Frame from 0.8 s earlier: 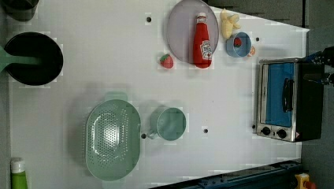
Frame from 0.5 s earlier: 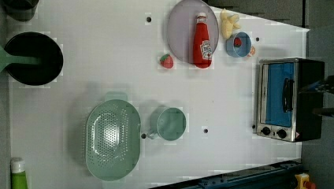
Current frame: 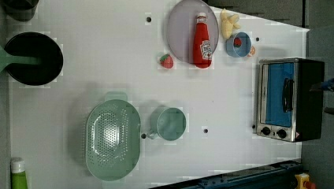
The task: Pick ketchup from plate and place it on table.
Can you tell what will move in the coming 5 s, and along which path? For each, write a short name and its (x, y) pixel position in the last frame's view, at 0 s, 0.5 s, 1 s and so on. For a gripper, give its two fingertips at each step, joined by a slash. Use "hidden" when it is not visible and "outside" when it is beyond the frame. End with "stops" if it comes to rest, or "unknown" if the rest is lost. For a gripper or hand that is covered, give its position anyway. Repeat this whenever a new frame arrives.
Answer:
red ketchup bottle: (202, 43) (202, 43) (202, 43) (202, 43) (202, 43) (203, 42) (203, 40) (202, 38) (212, 37) (268, 36) (276, 52)
black two-finger gripper: (310, 89)/(324, 110) (277, 79)/(293, 95) (247, 70)/(265, 82) (229, 56)/(247, 65) (213, 51)/(230, 56) (199, 50)/(215, 55) (192, 48)/(205, 51) (192, 50)/(205, 53) (201, 49)/(215, 52) (253, 47)/(268, 50) (260, 62)/(276, 65)

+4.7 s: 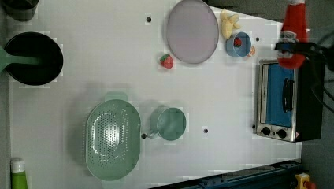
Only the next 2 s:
red ketchup bottle: (293, 35) (263, 64) (234, 93) (219, 95) (218, 96)
black two-finger gripper: (275, 46)/(291, 50) (248, 74)/(263, 77) (222, 101)/(235, 105) (215, 98)/(231, 106) (229, 95)/(245, 106)

